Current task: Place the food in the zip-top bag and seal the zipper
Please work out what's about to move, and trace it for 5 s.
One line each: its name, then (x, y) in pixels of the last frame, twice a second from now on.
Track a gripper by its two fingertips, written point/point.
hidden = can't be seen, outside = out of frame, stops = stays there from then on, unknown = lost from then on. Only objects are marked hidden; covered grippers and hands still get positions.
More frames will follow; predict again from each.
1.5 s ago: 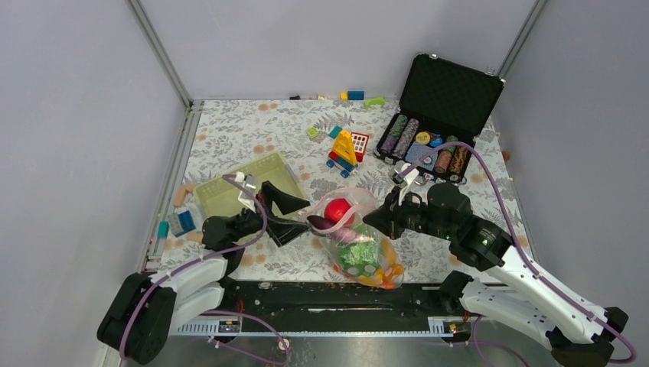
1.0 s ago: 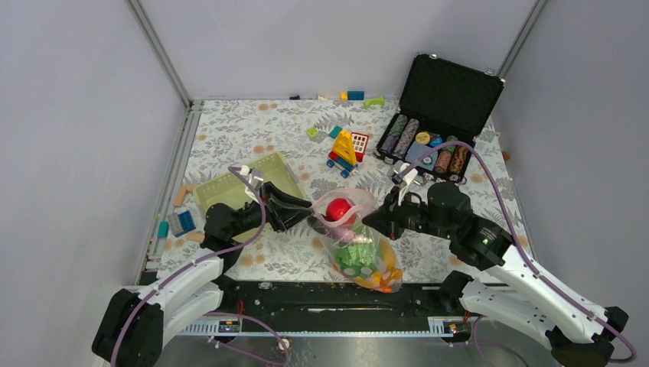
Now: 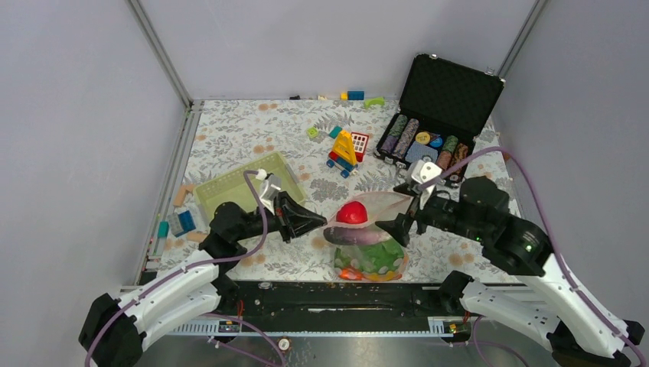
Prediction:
clear zip-top bag of toy vegetables: (367, 237) (366, 239) (365, 241) (365, 240) (360, 227) (358, 224) (356, 224) (355, 228) (353, 231) (350, 233) (348, 234)
robot's left gripper: (327, 220)/(327, 220) (335, 221)/(335, 221) (337, 219)/(337, 219) (337, 212)/(339, 222) (318, 193)/(328, 221) (329, 195)/(341, 217) (339, 198)/(342, 206) (342, 205)/(342, 205) stops
robot's right gripper: (375, 221)/(391, 189) (360, 228)/(358, 192) (356, 230)/(349, 210) (350, 220)/(350, 220) (358, 203)/(358, 203) (352, 204)/(352, 204) (351, 206)/(351, 206) (352, 211)/(358, 198) (346, 211)/(351, 182) (334, 216)/(331, 189) (324, 206)/(325, 191)

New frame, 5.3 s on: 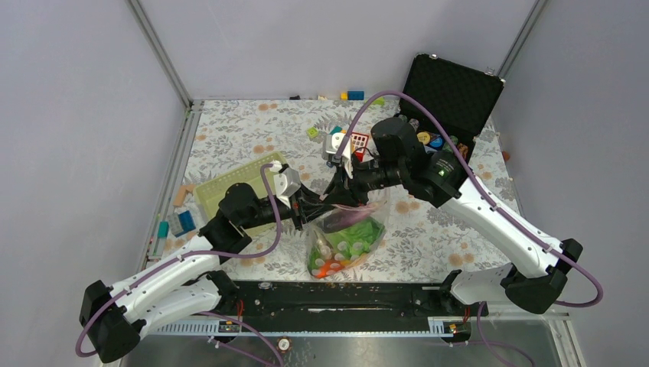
clear zip-top bag of toy vegetables: (348, 233) (346, 234) (347, 235) (348, 232) (345, 233) (341, 235) (340, 237) (340, 239) stops
robot's left gripper: (337, 203)/(337, 204) (337, 203)/(337, 204) (334, 190)/(340, 216) (343, 207)/(343, 208) (341, 207)/(341, 208) (335, 208)/(336, 208) (332, 211)/(332, 212) (333, 218)/(333, 219) stops
robot's right gripper: (323, 201)/(324, 196) (322, 200)/(322, 198) (324, 203)/(324, 201) (326, 206)/(326, 203) (328, 200)/(328, 198) (327, 202)/(327, 200) (323, 205)/(323, 203) (321, 210)/(321, 207) (327, 217)/(327, 214) (329, 219)/(331, 202) (319, 216)/(321, 201)

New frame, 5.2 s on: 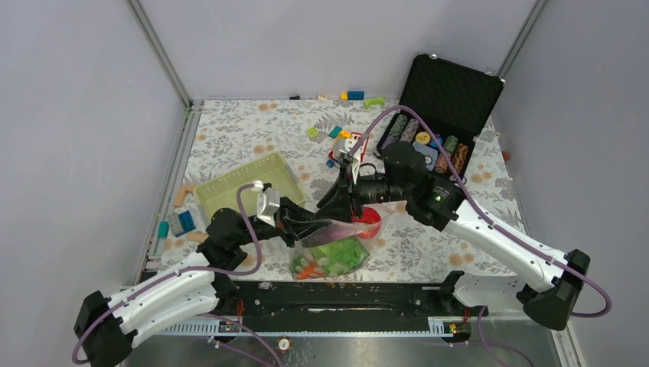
robot's left gripper: (332, 220)/(332, 221) (330, 219)/(330, 219) (329, 217)/(330, 218) (329, 216)/(329, 217) (322, 212)/(322, 213) (324, 216)/(324, 219) (329, 208)/(332, 222) (331, 208)/(334, 223) (334, 216)/(334, 217) (337, 214)/(337, 214) (325, 208)/(325, 209)
robot's right gripper: (316, 214)/(317, 206) (318, 217)/(320, 208) (316, 212)/(317, 208) (316, 210)/(316, 208) (317, 210)/(317, 209) (317, 212)/(318, 210) (324, 214)/(324, 211) (325, 218)/(325, 215) (325, 214)/(325, 212) (327, 210)/(328, 207) (329, 211)/(329, 209)

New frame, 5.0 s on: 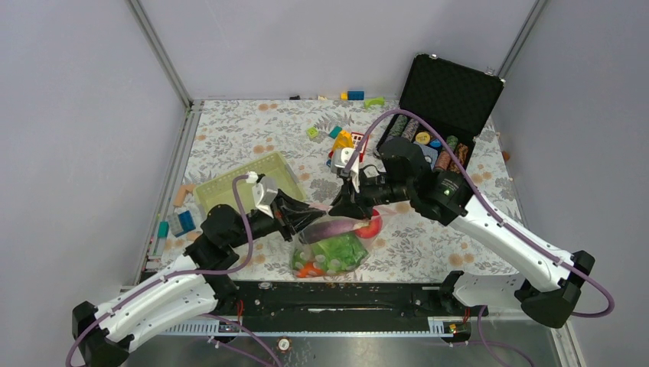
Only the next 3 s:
clear zip-top bag of toy vegetables: (336, 240) (332, 237) (333, 230) (347, 226) (370, 223) (390, 220) (391, 220)
robot's left gripper: (325, 208)/(325, 209) (316, 200)/(316, 200) (310, 192)/(311, 192) (318, 183)/(319, 183) (294, 165)/(321, 171) (230, 185)/(258, 171) (221, 187)/(249, 172)
robot's right gripper: (330, 211)/(330, 209) (349, 202)/(349, 200) (377, 196)/(378, 195) (401, 192)/(403, 191) (437, 216)/(440, 217) (447, 220)/(476, 236) (450, 194)/(479, 211)

